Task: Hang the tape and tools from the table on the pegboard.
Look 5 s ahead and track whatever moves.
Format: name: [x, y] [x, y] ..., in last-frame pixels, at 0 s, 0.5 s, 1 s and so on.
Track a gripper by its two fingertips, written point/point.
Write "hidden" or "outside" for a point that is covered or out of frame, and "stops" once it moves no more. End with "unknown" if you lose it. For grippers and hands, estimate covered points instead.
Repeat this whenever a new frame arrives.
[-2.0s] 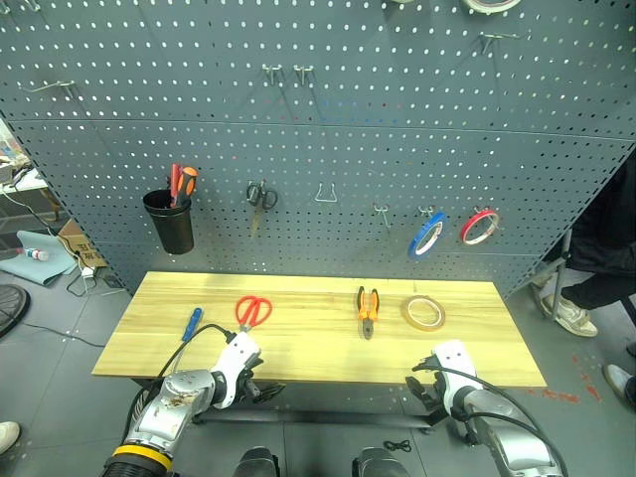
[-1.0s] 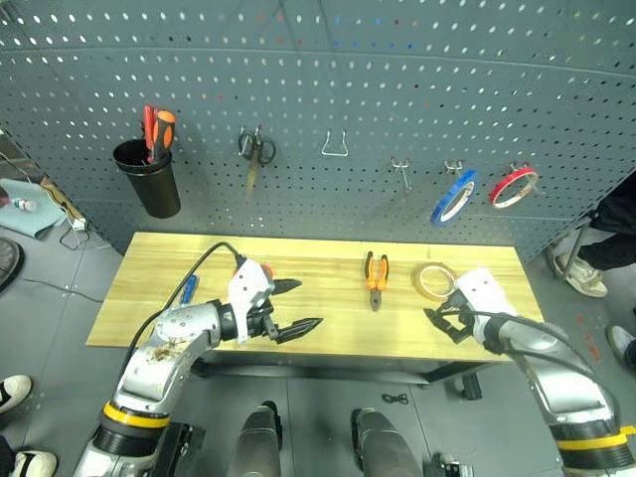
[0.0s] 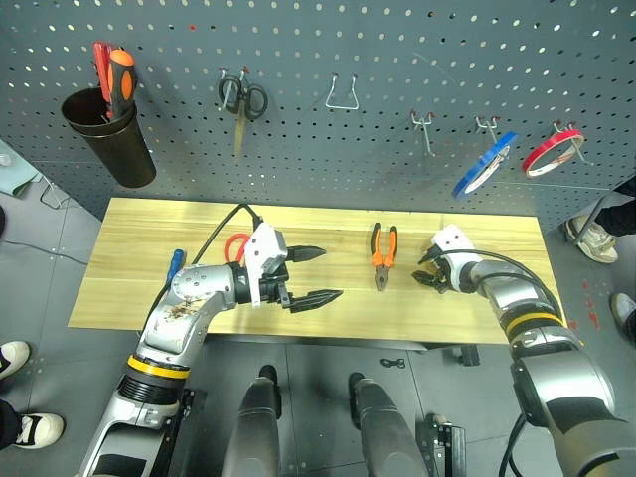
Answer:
yellow tape roll: [445, 257] [446, 257] [427, 250] [421, 168] [411, 196] [408, 204] [414, 189] [420, 170] [424, 155] [432, 155] [432, 155]
orange-handled pliers: [383, 255] [384, 255] [378, 261] [376, 283] [377, 286] [377, 287] [383, 277] [387, 265] [389, 256] [390, 254] [341, 213]
red-handled scissors: [236, 261] [237, 260] [240, 271] [248, 290] [251, 292] [251, 293] [253, 280] [251, 267] [247, 257] stops
blue screwdriver: [170, 279] [171, 278] hidden [182, 306] [186, 307] [186, 308] [184, 295] hidden hidden hidden [176, 269]
left gripper: [327, 251]/[344, 292] [330, 247]/[348, 288] [315, 231]/[335, 260] [306, 166]/[329, 190] [306, 175]/[330, 196] [298, 189]/[320, 212] [260, 266]/[282, 293] [251, 277]/[271, 305] [255, 260]/[278, 289] [262, 259]/[284, 289] [244, 249]/[269, 272]
right gripper: [412, 274]/[433, 252] [426, 270]/[433, 260] [412, 275]/[421, 267] [402, 195]/[413, 196] [402, 220]/[413, 216] [378, 258]/[418, 227] [356, 265]/[390, 250] [367, 258]/[399, 250] [372, 257]/[399, 252] [382, 254]/[396, 250] [330, 223]/[352, 221]

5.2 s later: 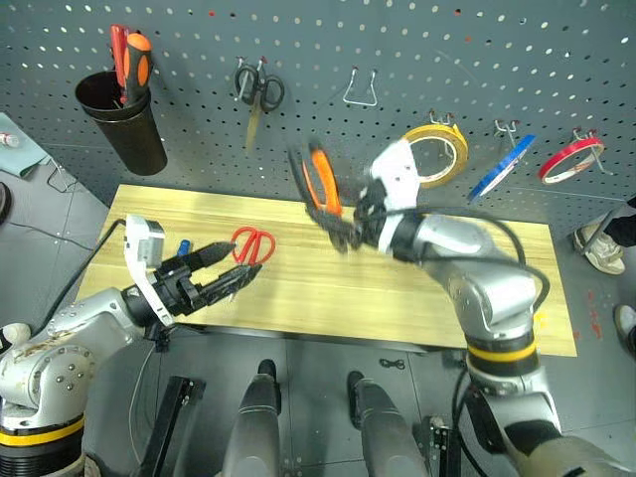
yellow tape roll: [432, 155] [452, 170] hidden [440, 174] [443, 170] [439, 168] [440, 163] [441, 152] [437, 148] [433, 143] [426, 144]
orange-handled pliers: [322, 197] [327, 89] [370, 48] [393, 50] [392, 70] [388, 84] [380, 77] [371, 62] [367, 56] [364, 50] [360, 52]
red-handled scissors: [249, 255] [259, 260] [262, 259] [262, 259] [262, 259] [261, 258] [259, 257] [255, 251] [259, 242] [263, 234] [264, 214]
blue screwdriver: [176, 269] [187, 274] [192, 271] [192, 271] [191, 271] hidden hidden [180, 265] [176, 265] [171, 265] [169, 265]
left gripper: [237, 244]/[262, 265] [234, 179]/[260, 193] [247, 148]/[274, 159] [257, 154]/[284, 165] [253, 185]/[282, 198] [240, 229]/[270, 241] [239, 250]/[268, 261] [237, 260]/[264, 269] [242, 259]/[262, 265] [247, 258]/[260, 261] [252, 248]/[261, 249]
right gripper: [310, 211]/[334, 209] [307, 108]/[345, 81] [346, 53]/[386, 37] [368, 70]/[408, 58] [363, 130]/[406, 110] [356, 198]/[394, 167] [350, 256]/[375, 219] [344, 279]/[364, 239] [346, 267]/[368, 226] [349, 255]/[372, 213] [347, 228]/[372, 187]

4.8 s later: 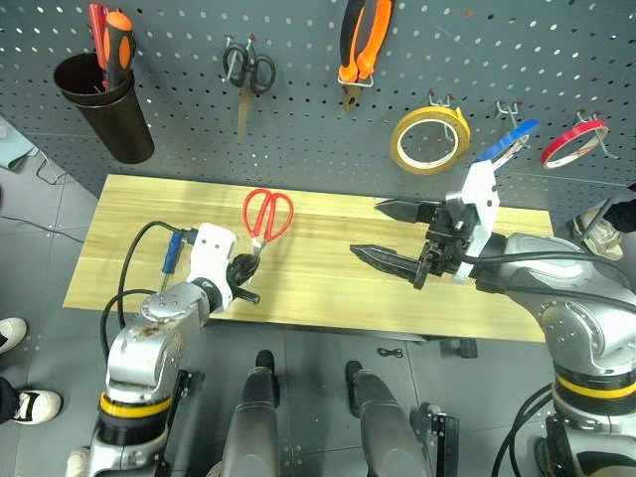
yellow tape roll: [430, 140] [423, 155] [420, 173] [415, 181] [415, 181] [412, 178] [421, 169] [430, 161] [446, 145] stops
orange-handled pliers: [362, 46] [362, 67] [365, 91] [365, 101] [365, 101] [361, 101] [367, 88] [374, 75] [376, 49] stops
red-handled scissors: [265, 229] [264, 192] [265, 155] [274, 151] [278, 156] [255, 138] [260, 127] [265, 116] [254, 93] stops
blue screwdriver: [169, 264] hidden hidden hidden [185, 283] [184, 283] [184, 277] [184, 270] [180, 261] [185, 261] [197, 256]
left gripper: [250, 257]/[258, 258] [254, 229]/[263, 230] [256, 197]/[266, 199] [265, 192]/[275, 192] [266, 195]/[284, 194] [238, 196]/[297, 200] [209, 221]/[259, 225] [179, 245]/[222, 249] [172, 256]/[207, 262] [190, 252]/[202, 257] [199, 246]/[208, 250]
right gripper: [350, 247]/[375, 206] [343, 192]/[372, 152] [336, 132]/[370, 93] [336, 105]/[375, 69] [338, 109]/[381, 78] [341, 124]/[382, 90] [319, 188]/[354, 150] [298, 251]/[326, 210] [295, 270]/[320, 227] [294, 265]/[321, 223] [291, 234]/[322, 193]

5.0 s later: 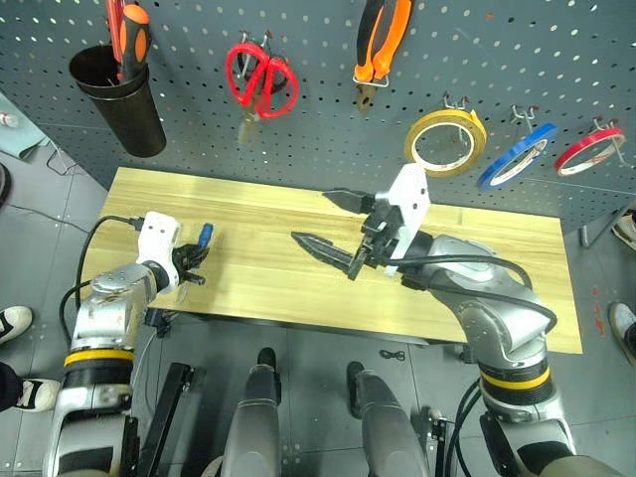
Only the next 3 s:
yellow tape roll: [445, 143] [436, 141] [446, 162] [446, 164] [445, 167] [445, 169] [443, 173]
orange-handled pliers: [379, 46] [376, 46] [402, 60] [400, 63] [398, 66] [396, 74] [389, 88]
red-handled scissors: [258, 90] [265, 94] [288, 98] [288, 101] [287, 104] [293, 112] [292, 122]
blue screwdriver: [197, 256] [188, 142] [151, 55] [144, 68] [137, 80] [140, 88] [152, 100]
left gripper: [199, 246]/[208, 250] [183, 130]/[198, 134] [125, 0]/[144, 0] [109, 4]/[148, 2] [93, 8]/[152, 5] [143, 79]/[198, 91] [257, 247]/[284, 275]
right gripper: [291, 234]/[322, 193] [315, 128]/[351, 93] [305, 64]/[347, 38] [308, 74]/[349, 45] [311, 84]/[352, 53] [343, 162]/[378, 129] [388, 280]/[418, 253]

